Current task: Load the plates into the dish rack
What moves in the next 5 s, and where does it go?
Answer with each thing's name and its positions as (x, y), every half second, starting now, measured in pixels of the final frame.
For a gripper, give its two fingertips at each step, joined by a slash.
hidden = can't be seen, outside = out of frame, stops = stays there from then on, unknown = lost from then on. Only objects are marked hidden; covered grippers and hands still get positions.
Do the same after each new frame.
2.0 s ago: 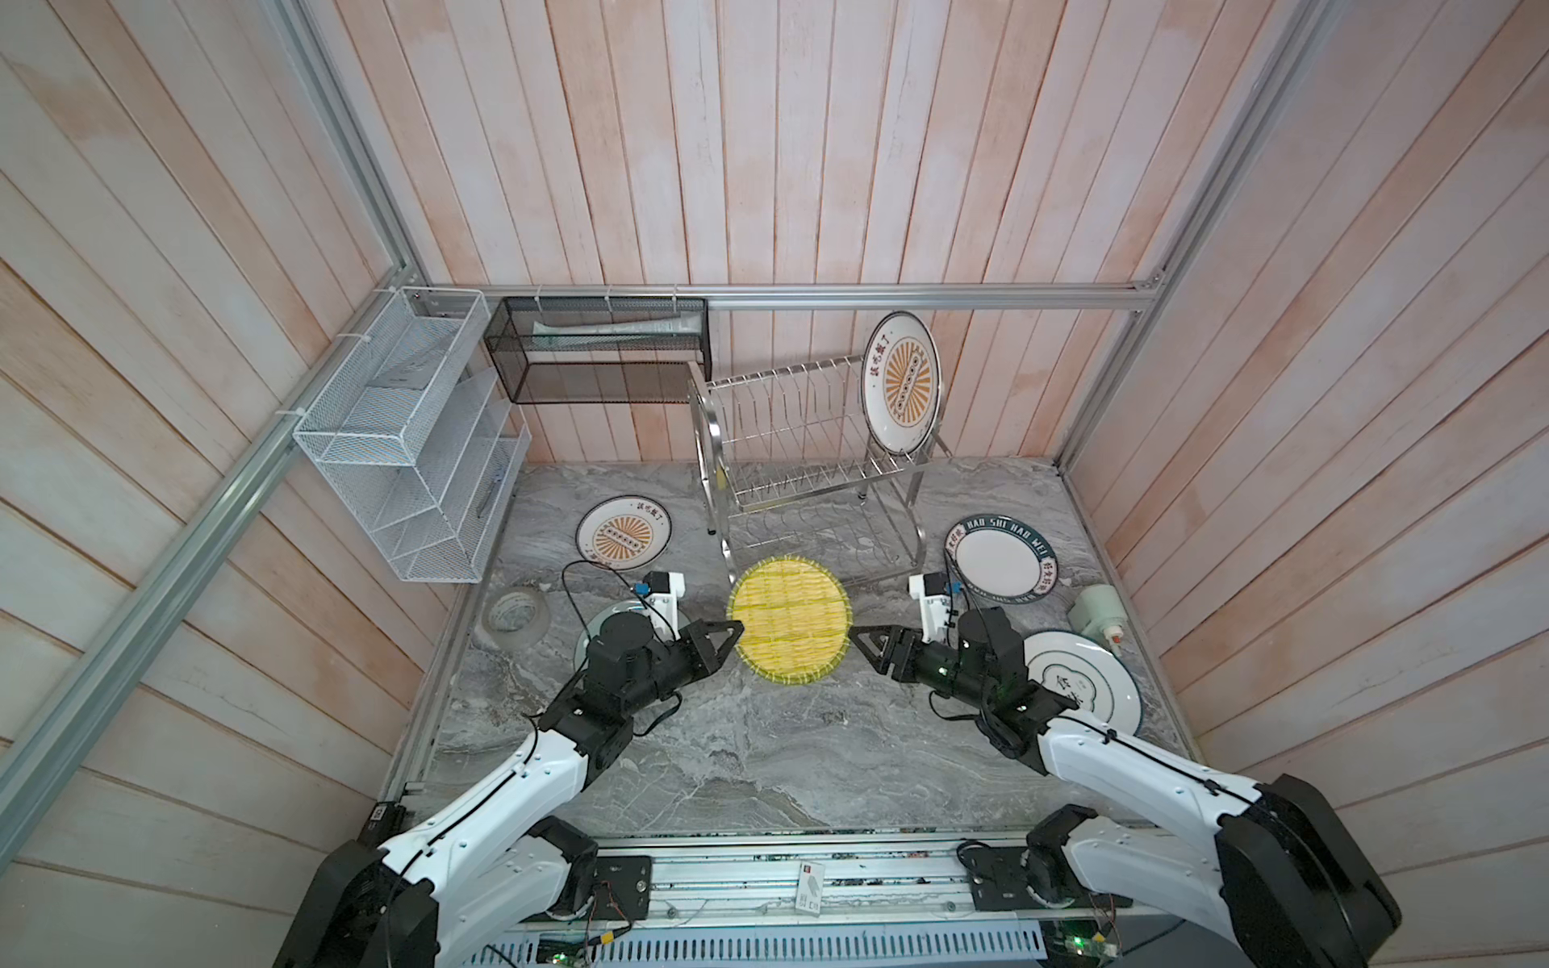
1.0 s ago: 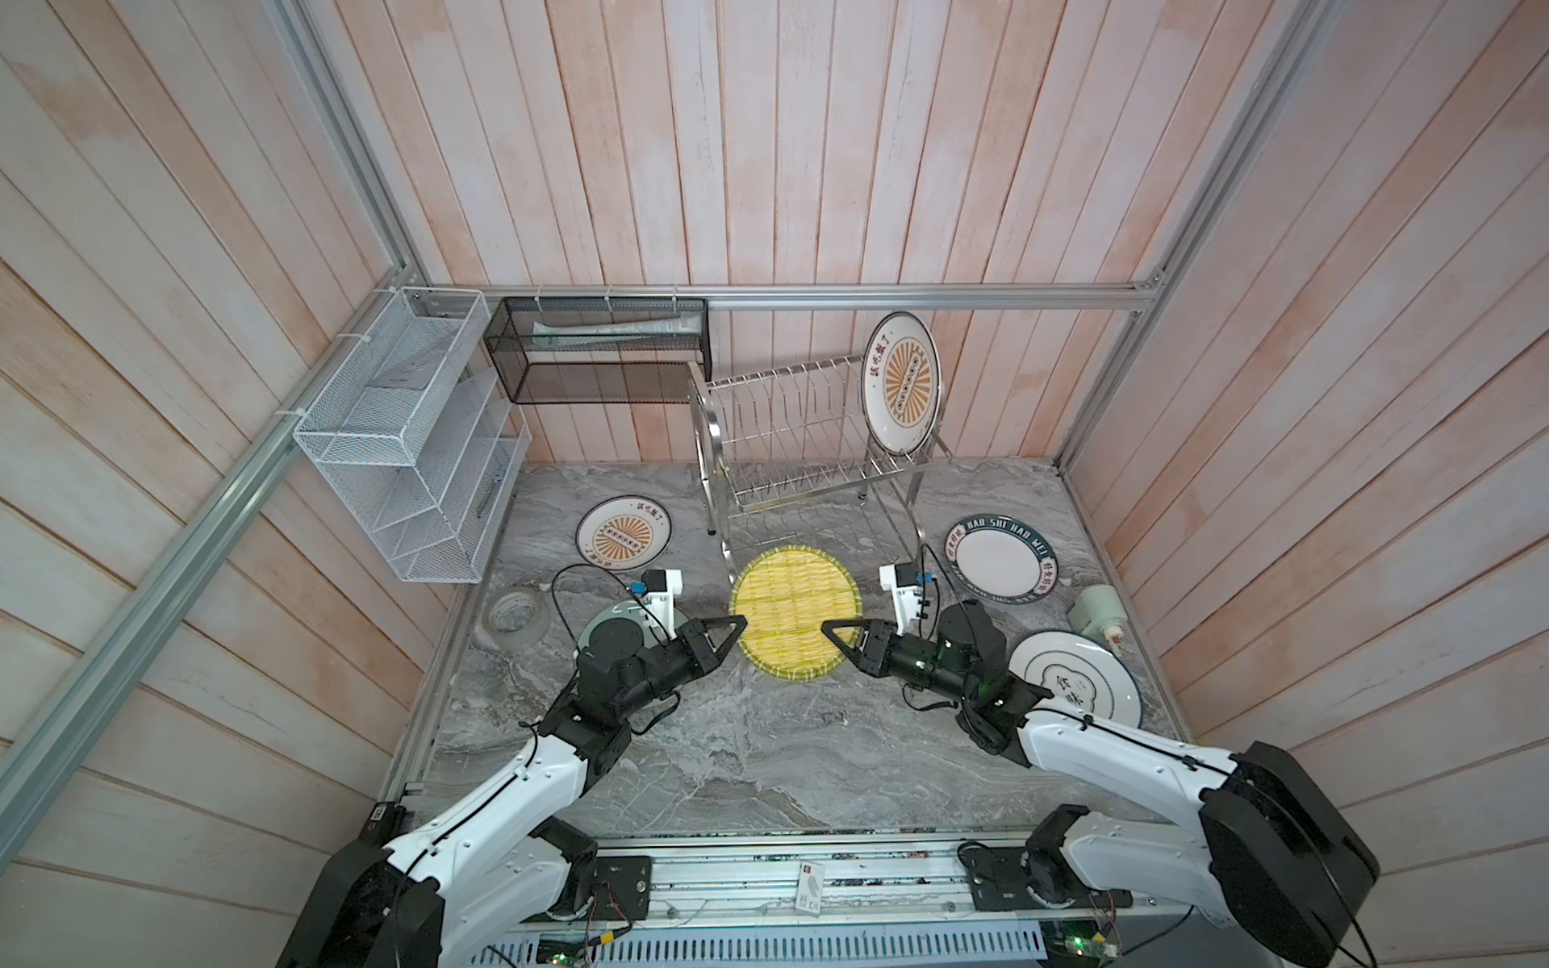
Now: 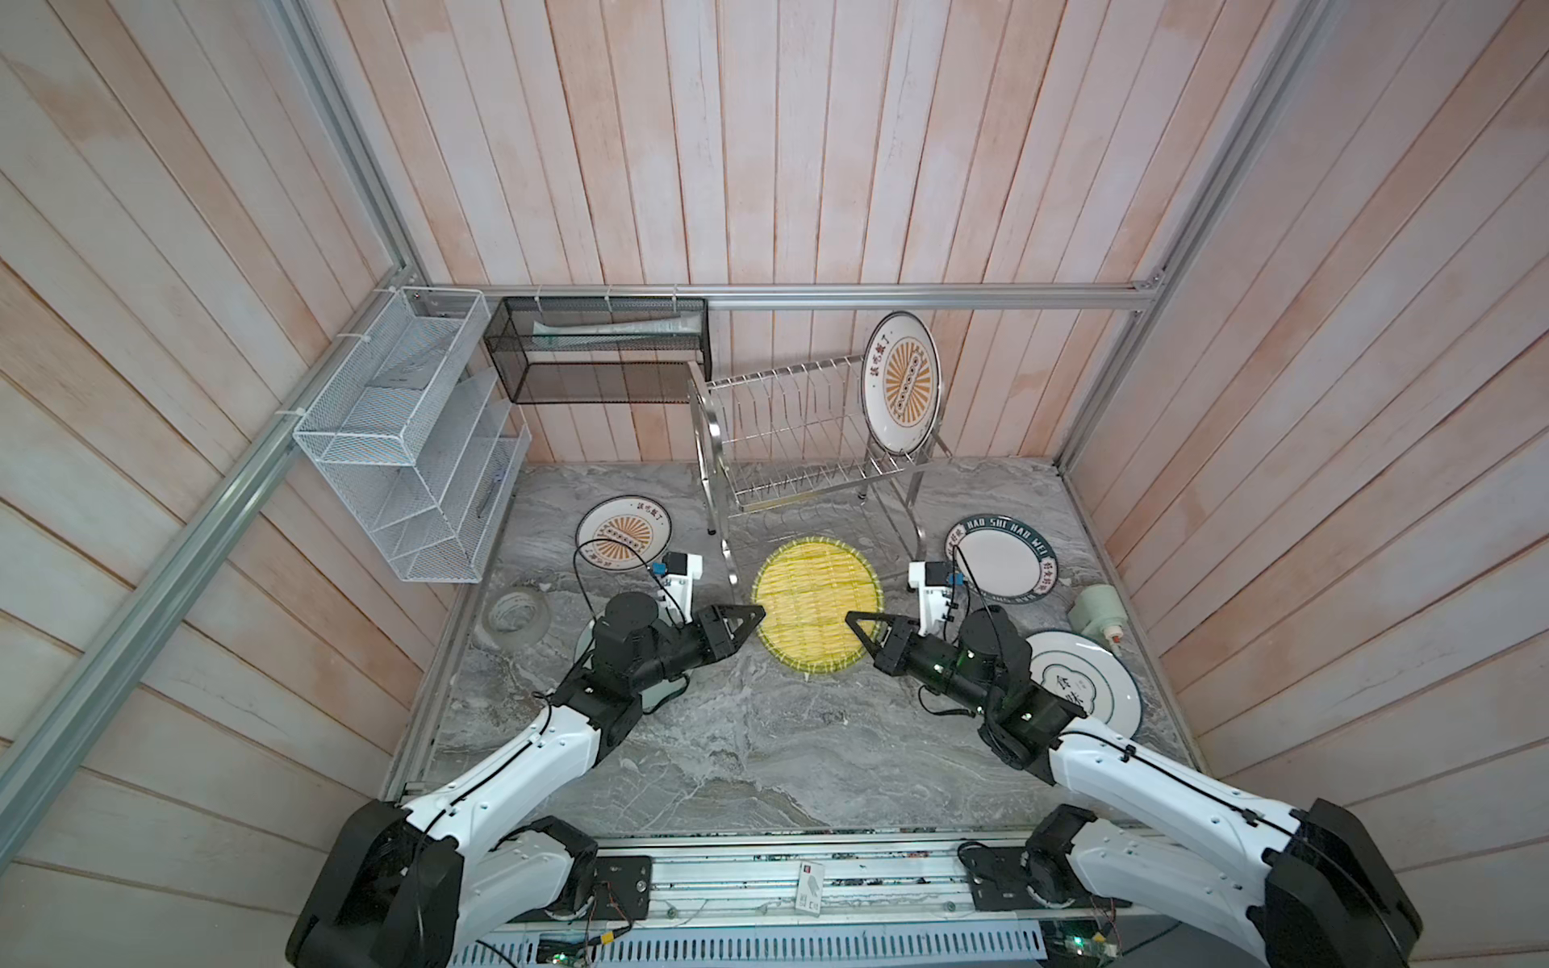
yellow woven plate: (816, 605) (830, 607) (844, 579) (855, 511) (863, 427) (882, 380) (883, 384) stops
robot's left gripper: (753, 615)/(764, 612) (743, 617)/(756, 613) (735, 610)/(749, 609) (732, 607)/(745, 607) (730, 610)/(742, 611) (728, 614)/(741, 616) (727, 618)/(740, 620) (726, 618)/(739, 621) stops
robot's right gripper: (848, 614)/(849, 614) (855, 624)/(857, 624) (879, 593)/(880, 592) (893, 537)/(895, 536) (895, 446)/(898, 445) (910, 382)/(913, 382) (899, 399)/(902, 399) stops

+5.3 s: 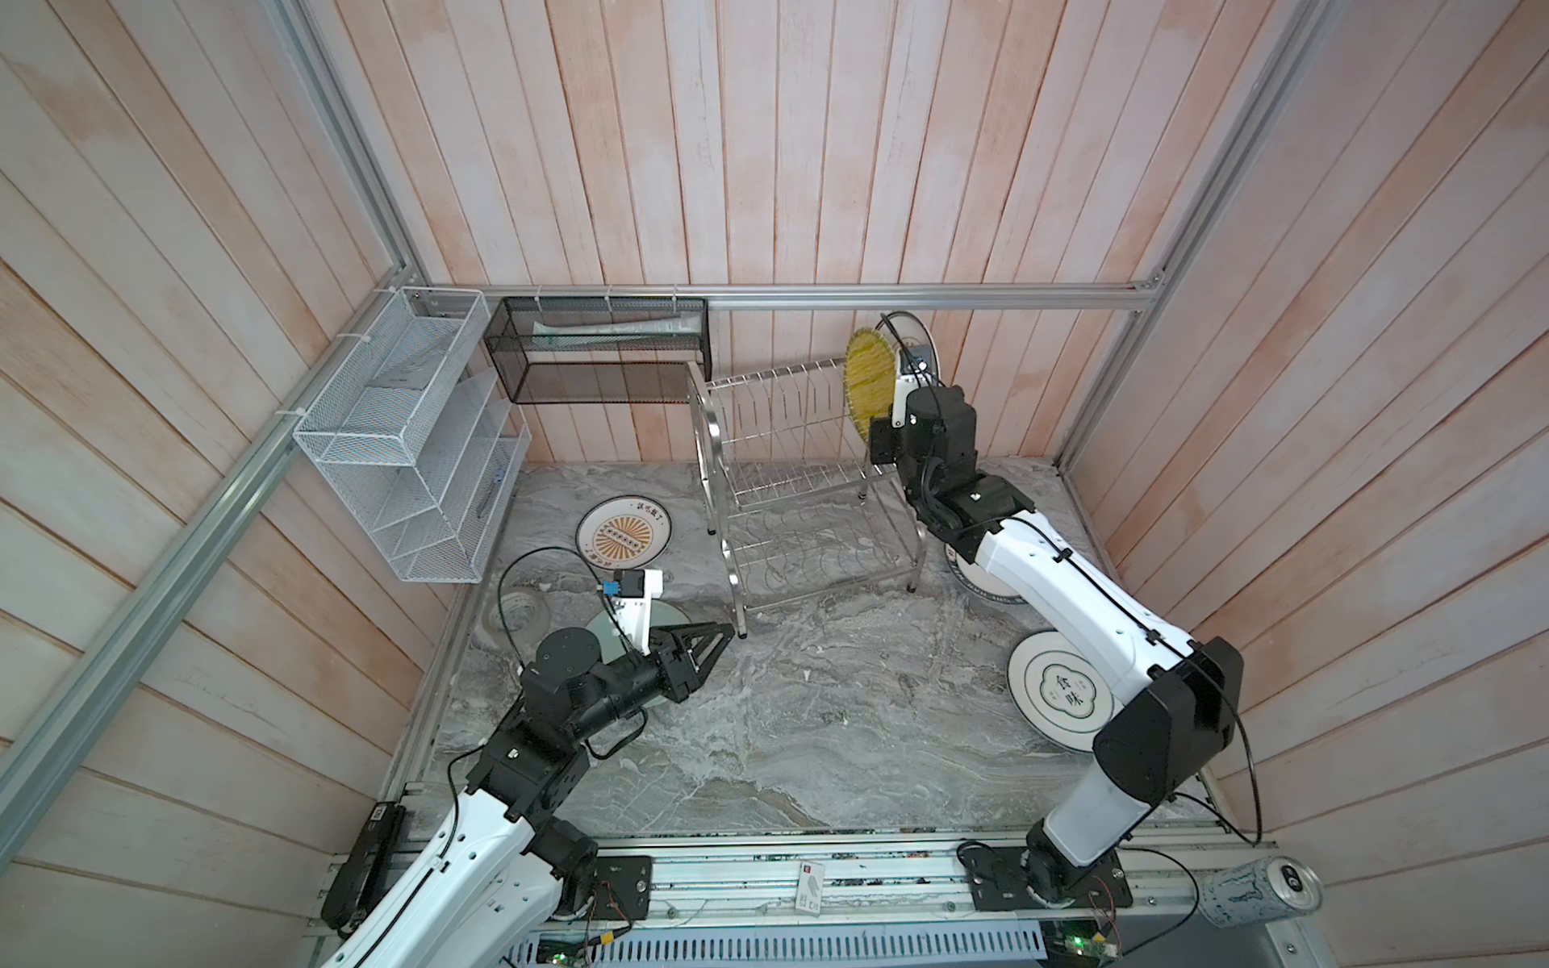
robot's left gripper: (718, 627)/(732, 630) (718, 628)/(732, 631) (717, 628)/(732, 632) (716, 628)/(731, 631) (716, 630)/(731, 633) (713, 629)/(730, 632) (709, 629)/(727, 631) (696, 627)/(718, 627) (690, 631)/(715, 629) (674, 672)/(698, 664) (643, 702)/(665, 686)
robot's right gripper: (895, 399)/(898, 399) (891, 395)/(897, 395) (890, 393)/(898, 392) (898, 383)/(905, 382) (902, 373)/(910, 373) (906, 365)/(917, 363) (975, 351)/(999, 350) (969, 444)/(991, 443) (939, 506)/(958, 504) (922, 554)/(938, 553) (900, 577)/(914, 577)

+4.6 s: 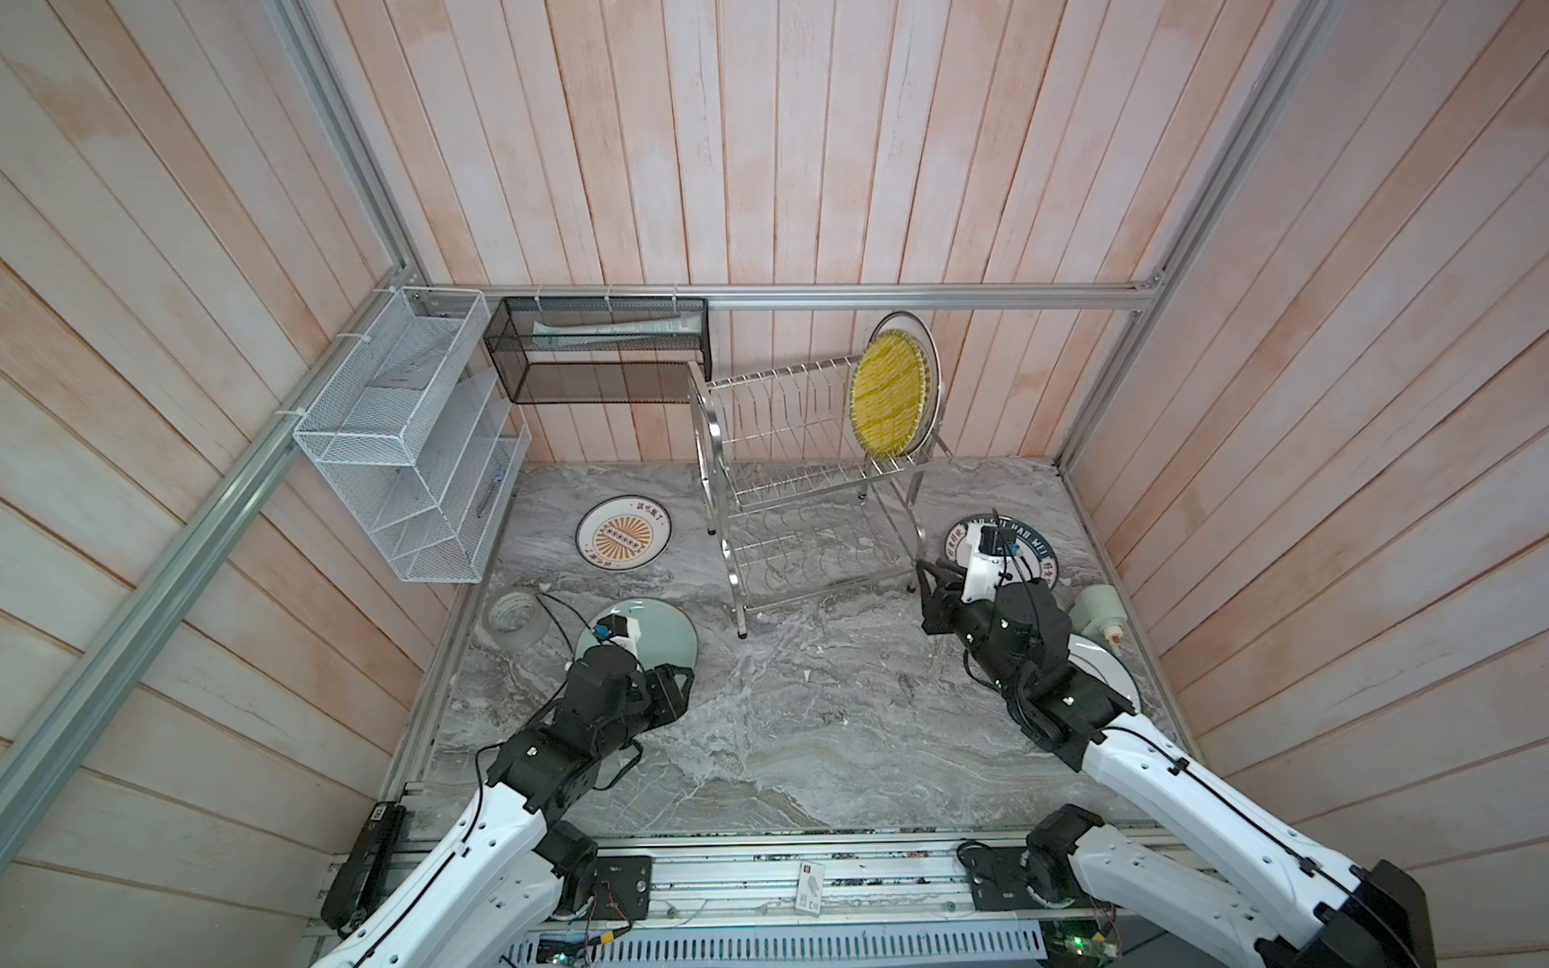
robot's left gripper: (668, 683)/(691, 674) (638, 704)/(659, 687) (612, 707)/(631, 686) (602, 721)/(616, 698) (601, 709)/(614, 686) (604, 714)/(616, 691) (609, 712)/(618, 694) (611, 707)/(617, 694) stops
robot's right gripper: (918, 561)/(934, 560) (898, 578)/(912, 578) (914, 583)/(928, 584) (919, 593)/(933, 593) (922, 594)/(936, 595) (925, 593)/(939, 595) stops

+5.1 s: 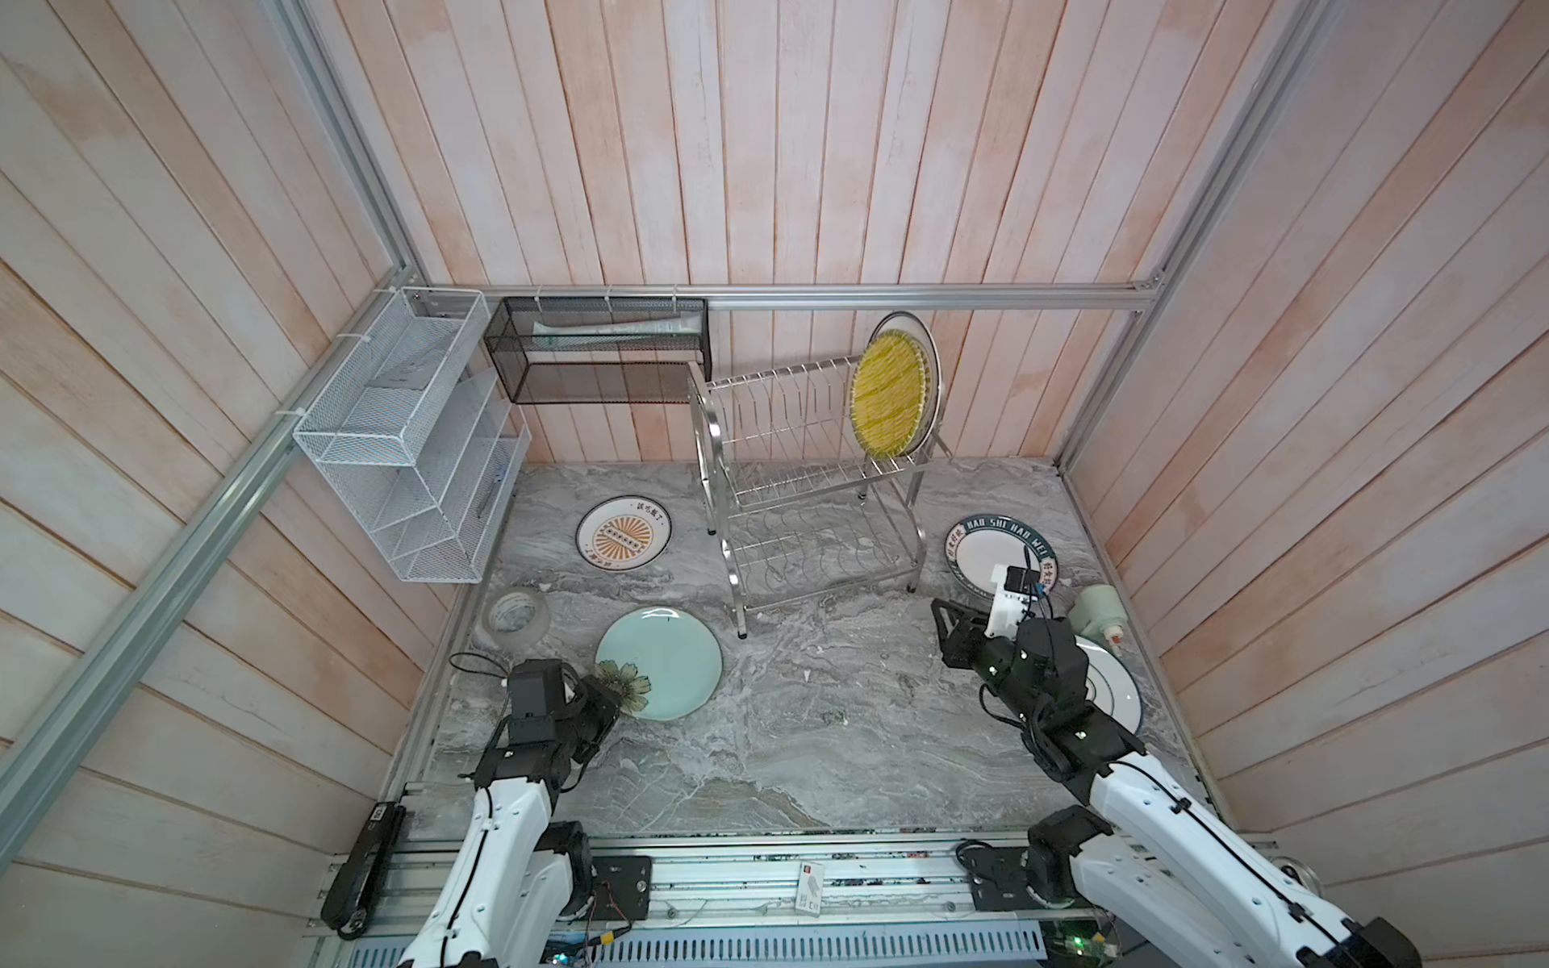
mint green flower plate: (658, 663) (680, 680) (704, 692) (718, 686) (744, 691) (774, 692) (798, 663) (807, 649) stops
robot's left gripper: (618, 698)/(619, 697) (635, 710)/(637, 709) (654, 715)/(656, 714) (666, 702)/(667, 701) (691, 703)/(692, 702) (721, 692)/(722, 691) (744, 663)/(745, 662) (750, 647)/(751, 647) stops
robot's right gripper: (935, 599)/(946, 601) (931, 600)/(942, 602) (928, 599)/(939, 601) (926, 599)/(938, 601) (925, 597)/(936, 599) (919, 600)/(930, 602) (888, 618)/(907, 620) (873, 631)/(887, 634) (849, 639)/(856, 643) (843, 641)/(846, 643) (840, 642)/(842, 643)

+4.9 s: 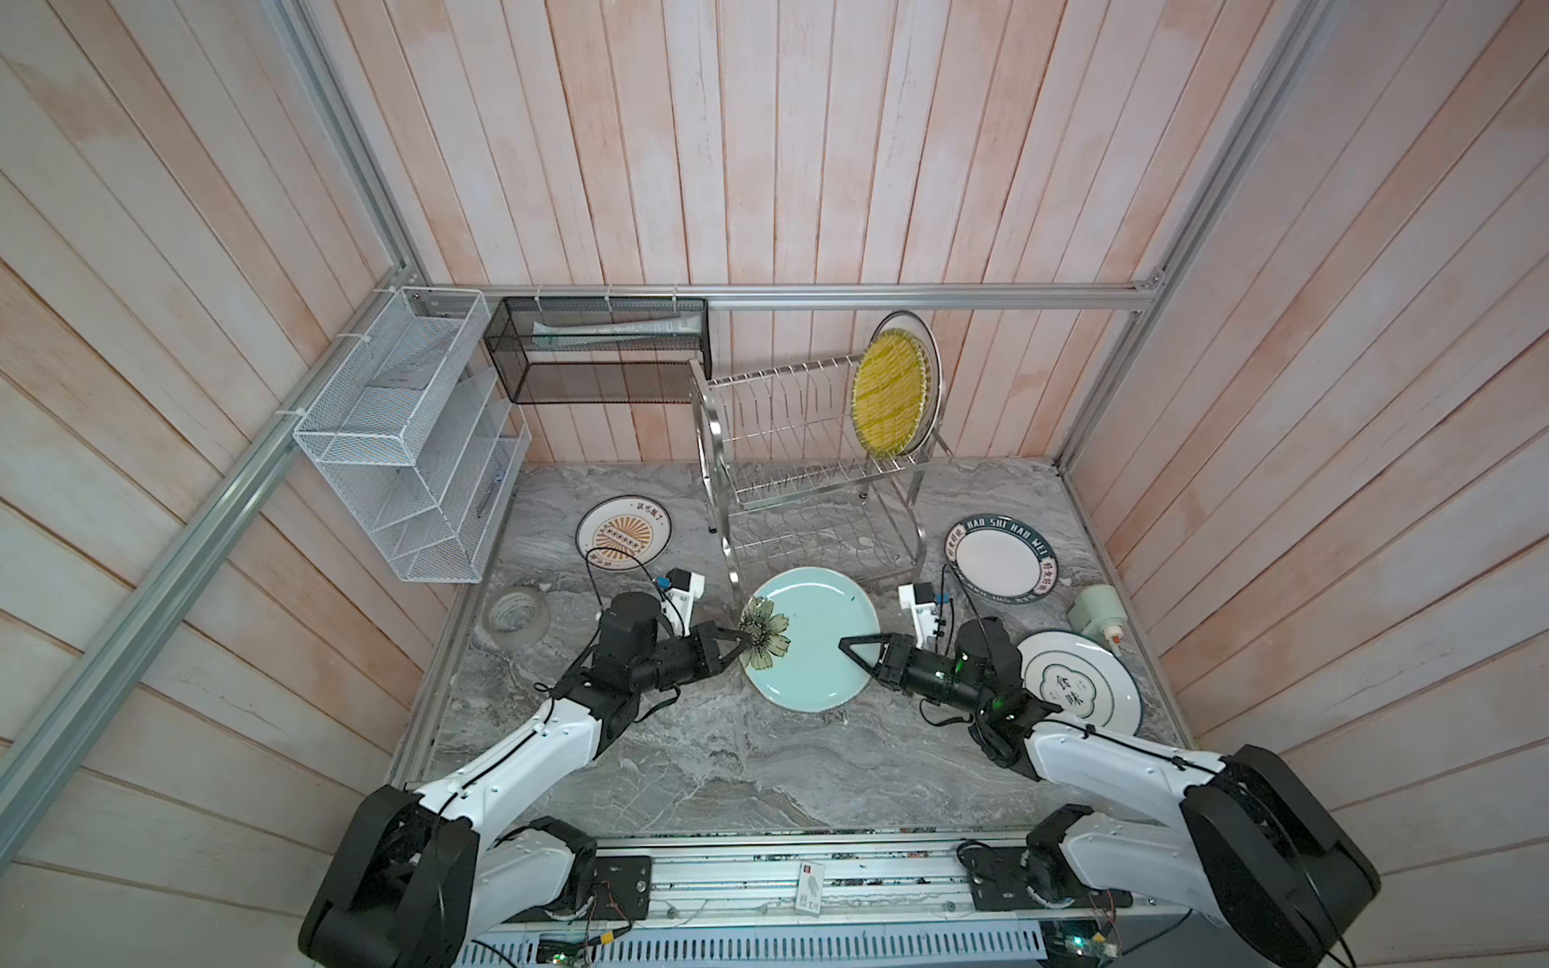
mint green flower plate: (808, 639) (811, 639) (824, 636) (858, 614) (884, 582) (904, 540) (916, 470) (900, 411) (871, 384) (853, 376) (845, 366)
robot's right gripper: (840, 642)/(842, 643) (841, 642)/(843, 644) (855, 641)/(857, 643) (886, 628)/(888, 630) (929, 584)/(931, 584) (935, 565)/(937, 565) (958, 483)/(960, 483) (933, 432)/(936, 432) (895, 404)/(901, 403) (881, 391)/(888, 390) (865, 377)/(873, 376)

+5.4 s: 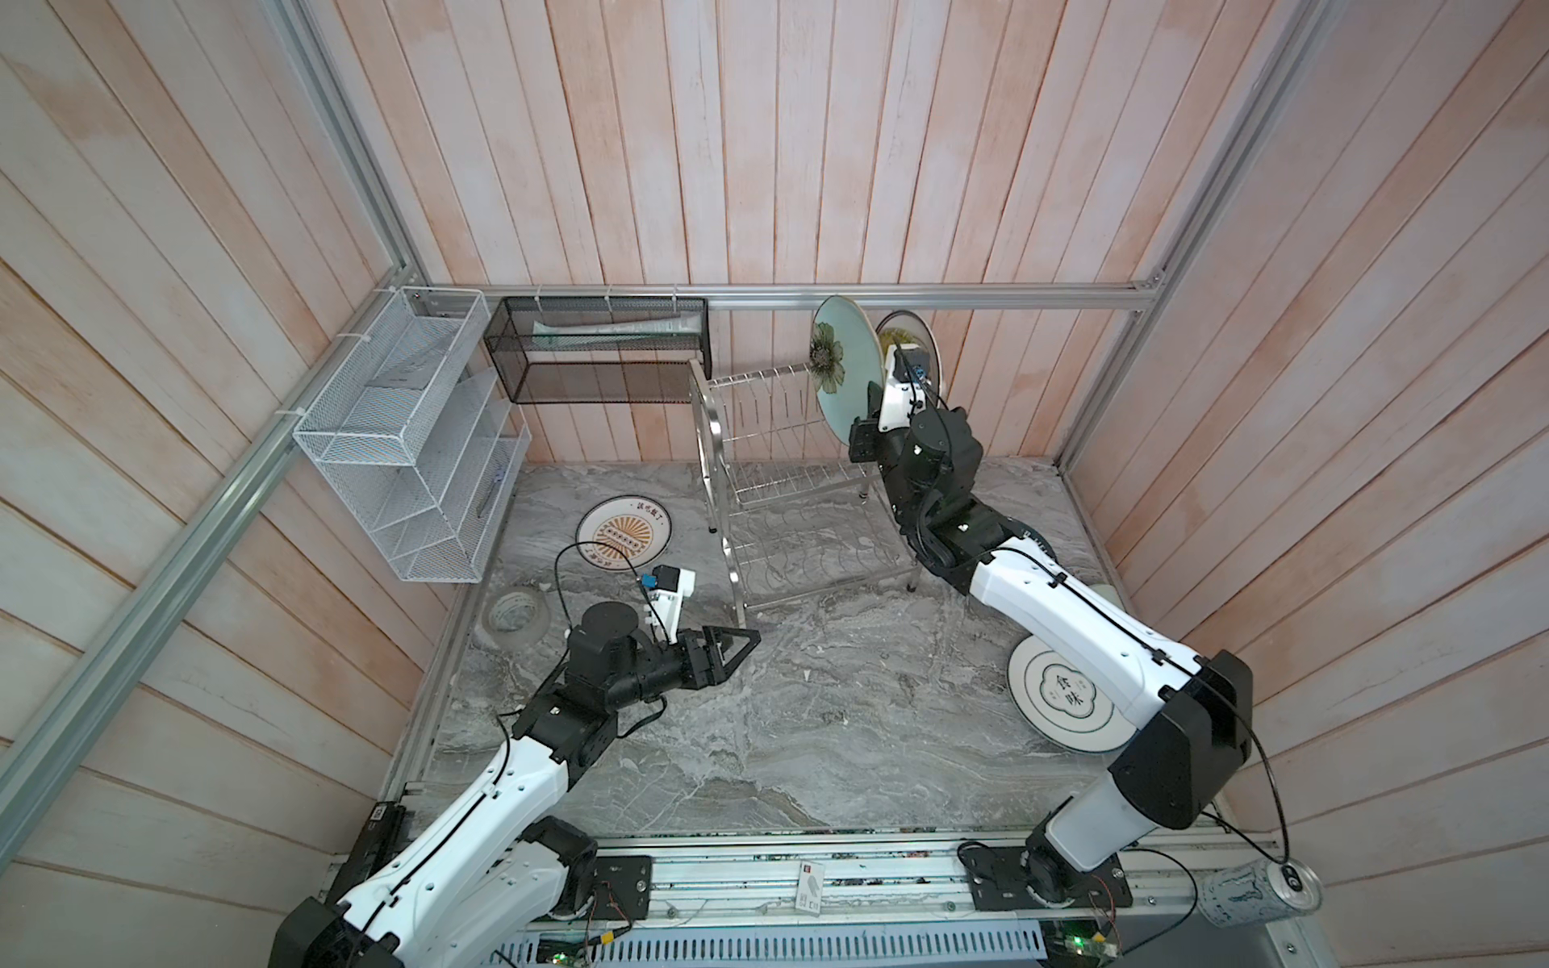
robot's right gripper: (870, 383)/(879, 382) (874, 387)/(883, 386) (873, 392)/(881, 391) (870, 394)/(878, 393) (867, 396)/(875, 395) (866, 394)/(874, 393) (865, 375)/(886, 373) (866, 365)/(904, 363) (877, 363)/(922, 361) (906, 407)/(951, 403) (932, 526)/(969, 526)

